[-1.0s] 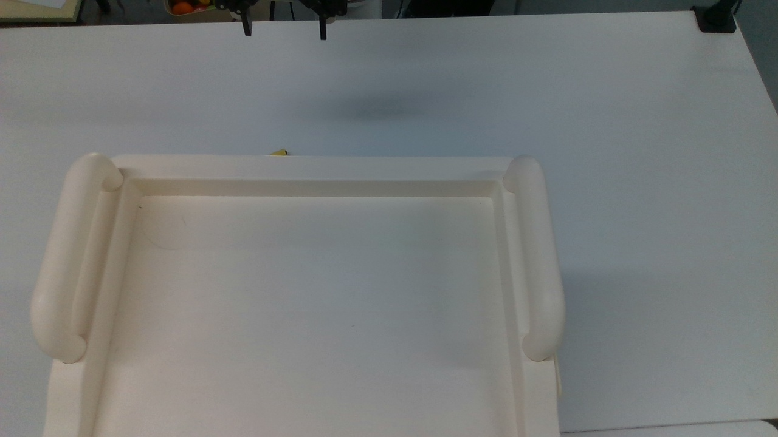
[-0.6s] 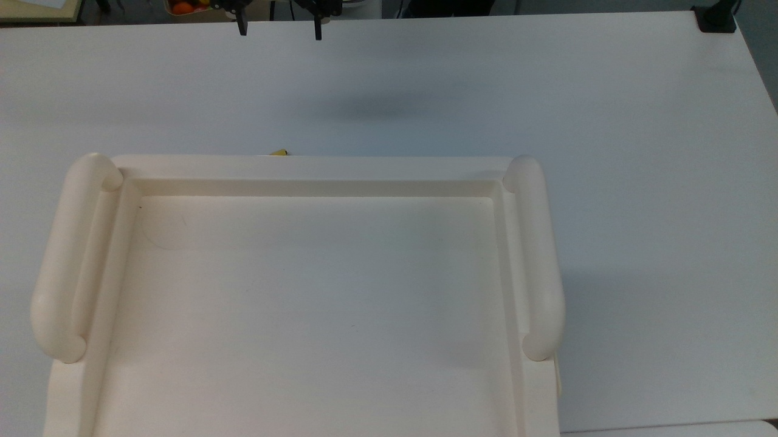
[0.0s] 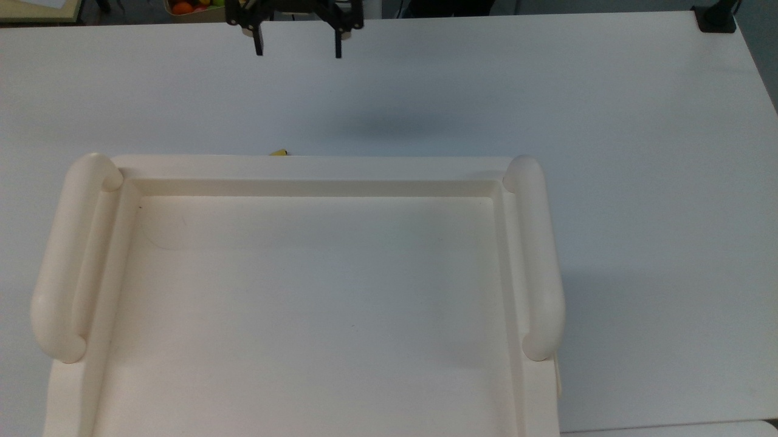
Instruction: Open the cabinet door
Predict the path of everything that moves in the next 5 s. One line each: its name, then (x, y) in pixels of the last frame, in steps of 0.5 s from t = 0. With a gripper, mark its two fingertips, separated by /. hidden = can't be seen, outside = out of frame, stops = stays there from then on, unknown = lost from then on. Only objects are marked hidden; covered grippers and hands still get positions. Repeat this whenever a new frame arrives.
white cabinet door: hidden hidden hidden hidden hidden hidden hidden (322, 188) (315, 173) (310, 165) (308, 160)
gripper: (267, 53)/(338, 55) (327, 106)/(412, 108) (383, 163)/(470, 160) (411, 206)/(474, 205) (431, 212)/(454, 211) (436, 211)/(449, 211) (431, 178)/(443, 178) (399, 151)/(435, 154) (363, 80)/(436, 88) (363, 33)/(447, 39) (394, 75)/(491, 74)

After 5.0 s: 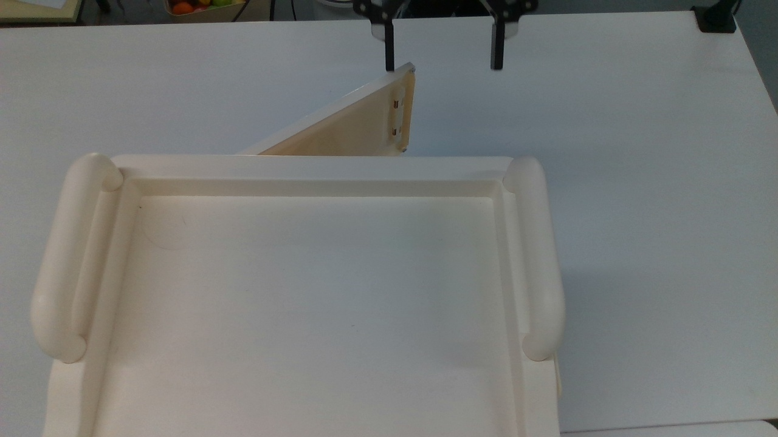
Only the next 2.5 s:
white cabinet door: (308, 160) (305, 157) (294, 147) (272, 131) (225, 120) (188, 119)
gripper: (394, 76)/(492, 75) (403, 129)/(492, 129) (391, 140)/(471, 143) (352, 114)/(422, 117) (309, 80)/(376, 83) (295, 68)/(360, 71)

